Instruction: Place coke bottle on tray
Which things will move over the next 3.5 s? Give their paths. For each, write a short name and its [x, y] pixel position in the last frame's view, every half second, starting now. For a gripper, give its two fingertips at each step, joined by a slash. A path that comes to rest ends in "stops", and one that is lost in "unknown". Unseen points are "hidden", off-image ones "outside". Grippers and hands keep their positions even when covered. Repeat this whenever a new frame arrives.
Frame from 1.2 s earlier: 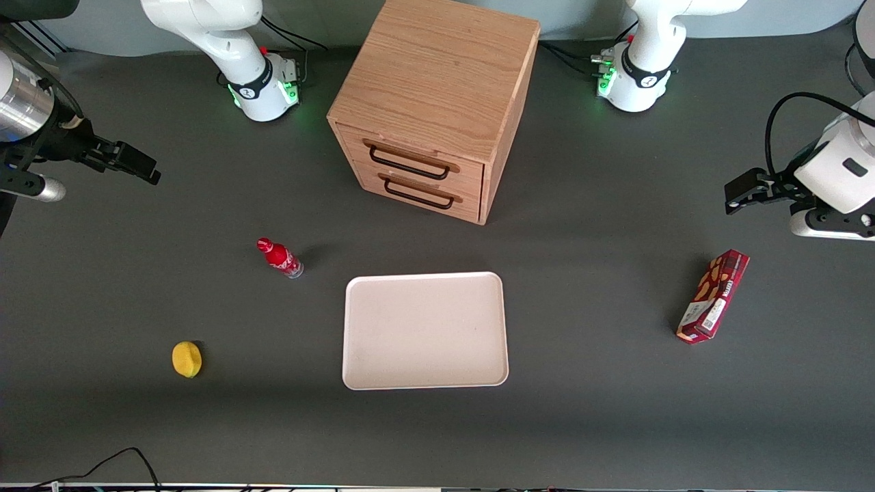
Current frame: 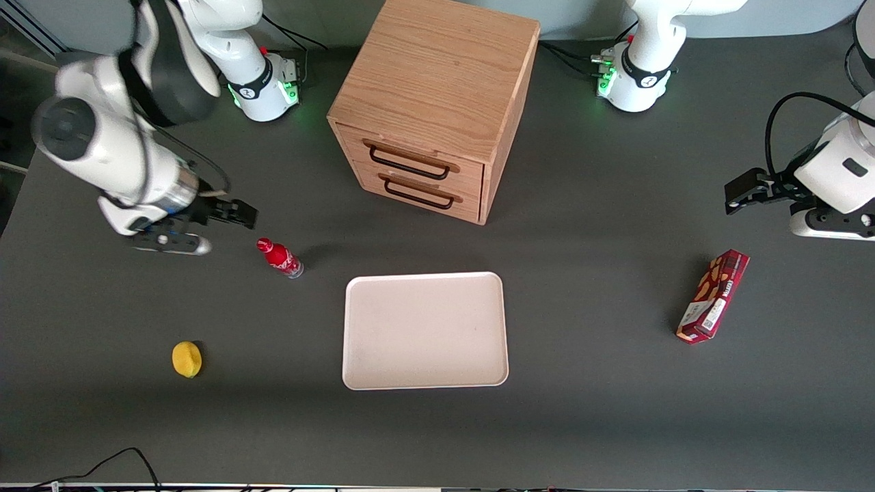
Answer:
red coke bottle: [280, 258] [280, 258] [275, 257] [259, 253] [286, 285] [314, 319] [346, 349] [357, 355]
left gripper: [257, 212]/[253, 227] [286, 233]/[278, 249] [275, 236]/[268, 250] [256, 232]/[250, 246] [281, 270]/[275, 284] [307, 309]/[301, 323] [342, 342]/[337, 354] [354, 348]/[349, 361]

